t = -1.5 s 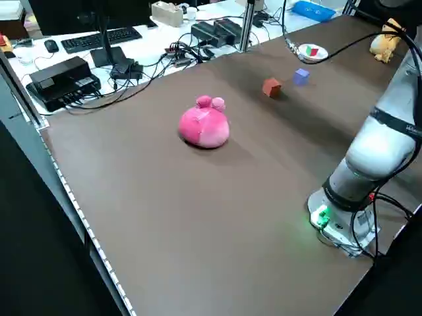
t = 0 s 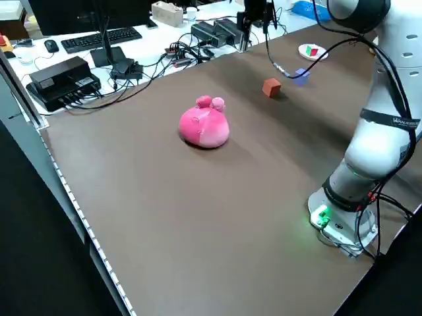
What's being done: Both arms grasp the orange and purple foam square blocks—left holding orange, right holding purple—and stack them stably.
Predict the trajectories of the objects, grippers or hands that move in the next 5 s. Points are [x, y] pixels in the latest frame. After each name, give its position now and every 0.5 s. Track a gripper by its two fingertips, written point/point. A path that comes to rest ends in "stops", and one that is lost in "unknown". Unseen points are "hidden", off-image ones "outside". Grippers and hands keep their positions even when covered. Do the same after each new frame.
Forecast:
left gripper: [266, 34]/[246, 41] [268, 36]/[250, 38] [270, 39]/[254, 35] [271, 45]/[258, 35] [274, 59]/[260, 49] [282, 70]/[268, 59] [283, 78]/[268, 67] [282, 86]/[267, 74] [282, 88]/[267, 76] [282, 89]/[267, 78] [284, 89]/[271, 78]
right gripper: outside outside outside outside outside outside outside [324, 46]/[340, 54] [315, 52]/[331, 61] [305, 59]/[320, 68] [299, 65]/[314, 73]

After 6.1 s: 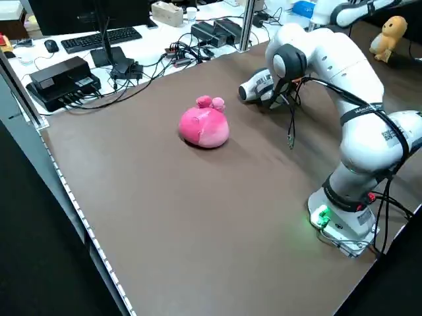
right gripper: [297, 73]/[307, 80] [300, 63]/[310, 69] [303, 52]/[313, 59] [299, 56]/[308, 63] [294, 60]/[304, 67] [292, 62]/[302, 69] [292, 63]/[302, 70] stops

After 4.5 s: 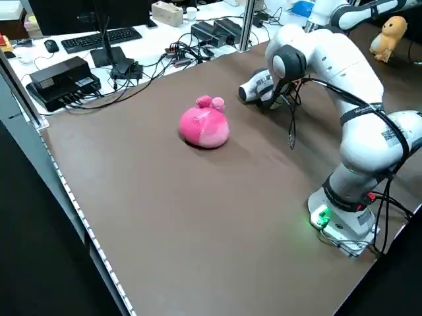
left gripper: [296, 84]/[286, 76] [296, 84]/[286, 76] [296, 84]/[286, 76] [298, 85]/[284, 75] [297, 86]/[282, 74] [296, 86]/[281, 74] [294, 86]/[279, 74] [286, 82]/[271, 70] [278, 75]/[261, 65] [270, 67]/[252, 60] [263, 57]/[243, 54]
right gripper: [290, 66]/[300, 72] [290, 66]/[300, 72] [290, 66]/[300, 72] [288, 64]/[303, 73] [290, 58]/[306, 67] [293, 51]/[310, 60] [296, 43]/[313, 52] outside outside outside outside

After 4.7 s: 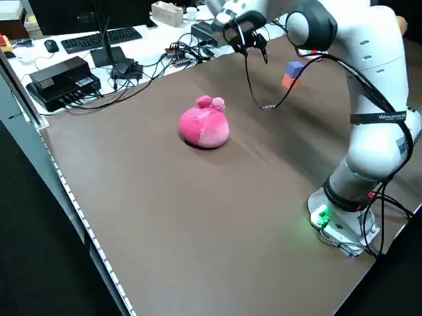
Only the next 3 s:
left gripper: [266, 63]/[247, 57] [260, 51]/[240, 51] [255, 39]/[233, 45] [256, 28]/[234, 33] [257, 16]/[236, 21] [257, 7]/[237, 12] [254, 7]/[234, 10]

